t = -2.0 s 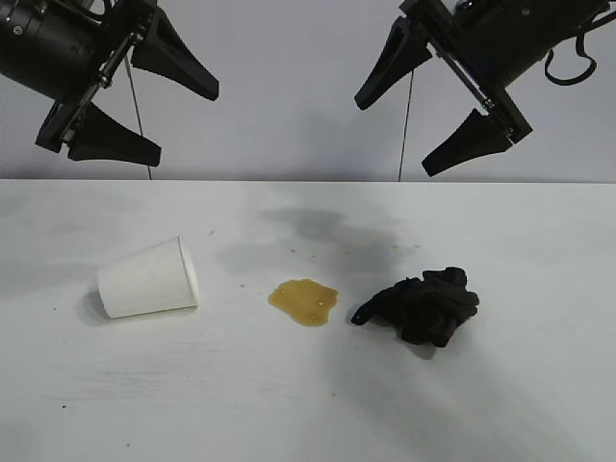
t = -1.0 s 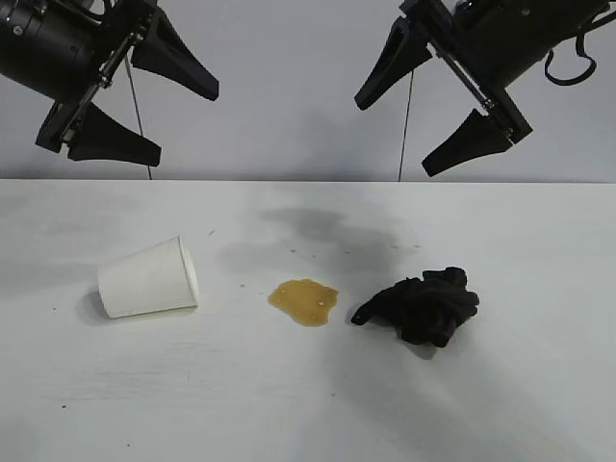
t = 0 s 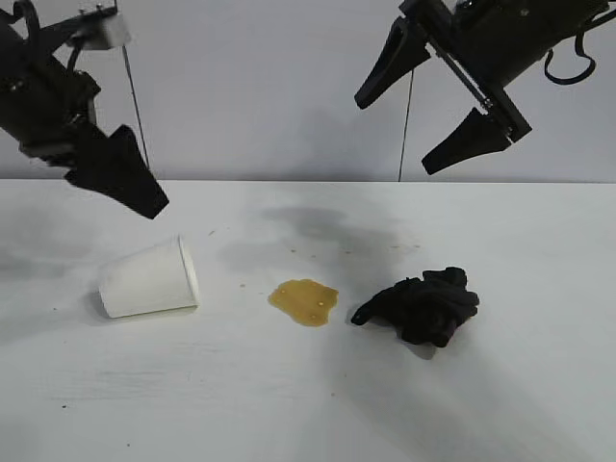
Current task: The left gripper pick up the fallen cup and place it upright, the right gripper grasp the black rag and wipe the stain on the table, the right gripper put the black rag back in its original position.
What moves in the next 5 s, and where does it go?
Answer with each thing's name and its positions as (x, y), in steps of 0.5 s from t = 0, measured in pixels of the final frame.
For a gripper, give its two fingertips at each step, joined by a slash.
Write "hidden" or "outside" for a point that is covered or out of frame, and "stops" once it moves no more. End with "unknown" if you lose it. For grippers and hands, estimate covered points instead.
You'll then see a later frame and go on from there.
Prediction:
white paper cup: (150, 278) (150, 278) (150, 278) (150, 278) (150, 277) (150, 276) (150, 273) (160, 258) (184, 206) (158, 156) (174, 200)
robot's left gripper: (138, 198)/(165, 210) (175, 187)/(179, 226) (156, 244)/(160, 283) (158, 275)/(166, 311) (158, 288)/(167, 325) (159, 284)/(168, 321) (160, 289)/(166, 316) (163, 276)/(169, 303) (211, 213)/(228, 229) (167, 167)/(183, 166) (188, 202)/(197, 220)

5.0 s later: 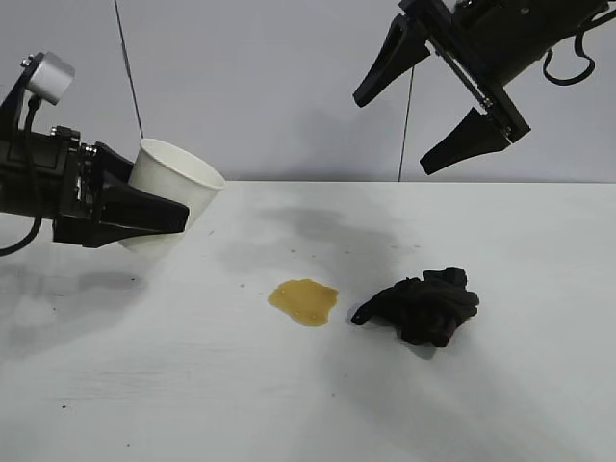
white paper cup: (170, 196) (208, 245) (211, 238) (214, 263) (205, 265) (192, 271) stops
robot's left gripper: (185, 201)/(194, 218) (222, 248)/(228, 265) (225, 241)/(229, 262) (227, 265)/(231, 287) (227, 261)/(233, 288) (230, 233)/(239, 253) (180, 109)/(194, 113) (110, 151)/(133, 147) (127, 99)/(136, 109) (113, 122)/(147, 86) (114, 114)/(149, 72)

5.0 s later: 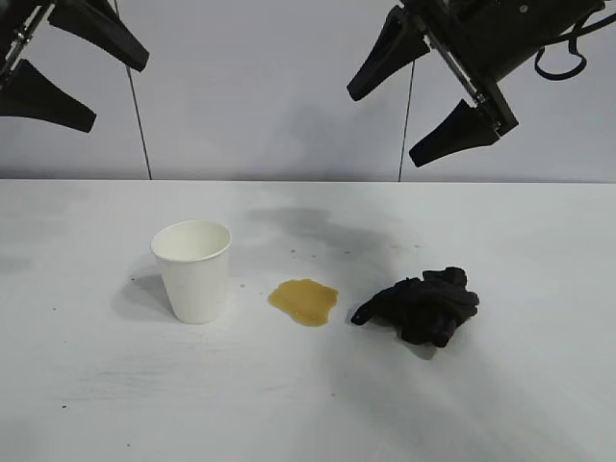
black rag: (422, 306) (422, 306) (422, 306) (422, 306) (422, 306) (422, 306) (422, 306) (422, 306) (423, 310) (412, 308) (361, 292)
robot's left gripper: (114, 114)/(149, 72) (105, 119)/(144, 79) (127, 163)/(163, 121) (131, 158)/(166, 112) stops
robot's right gripper: (366, 114)/(403, 156) (338, 116)/(377, 158) (339, 116)/(377, 158) (392, 176)/(439, 199) (366, 219)/(414, 220) (402, 281)/(451, 272) (415, 291)/(454, 283) (418, 298)/(454, 291) (418, 302)/(454, 295) (435, 311)/(438, 310) (362, 221)/(364, 221)

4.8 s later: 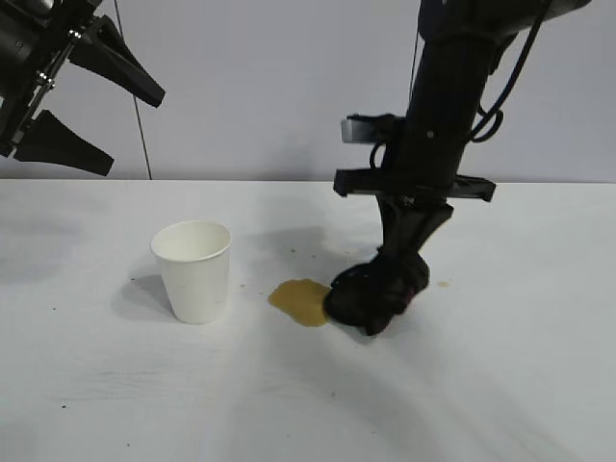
black rag: (376, 292) (328, 293) (280, 294) (277, 297) (279, 299) (295, 314) (313, 301) (360, 293) (402, 284) (425, 281) (429, 282)
robot's right gripper: (391, 266)/(393, 266) (322, 219)/(324, 220) (283, 256)/(285, 256) (278, 251)/(280, 251) (283, 288)/(285, 288) (307, 310)/(309, 309) (310, 284)/(312, 284) (361, 291)/(363, 291) (427, 275)/(428, 274) (434, 271)/(435, 271) (446, 269)/(447, 269)

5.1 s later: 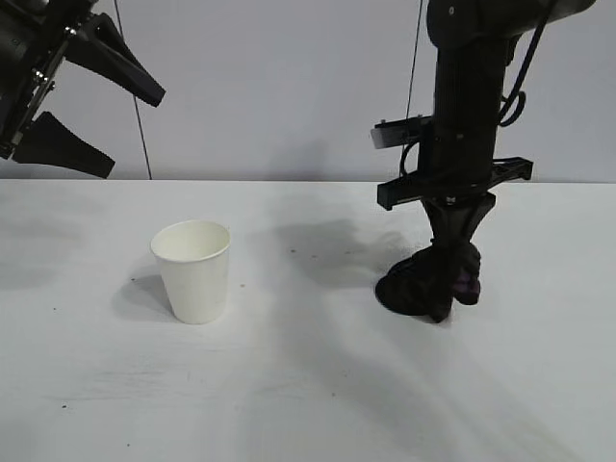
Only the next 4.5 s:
robot's right gripper: (447, 260)/(449, 260) (447, 252)/(449, 252) (421, 253)/(466, 244) (372, 137)/(422, 162) (323, 92)/(368, 132) (327, 98)/(372, 137) (349, 152)/(394, 188) (371, 145)/(415, 182) (368, 139)/(411, 178) (365, 136)/(407, 176)

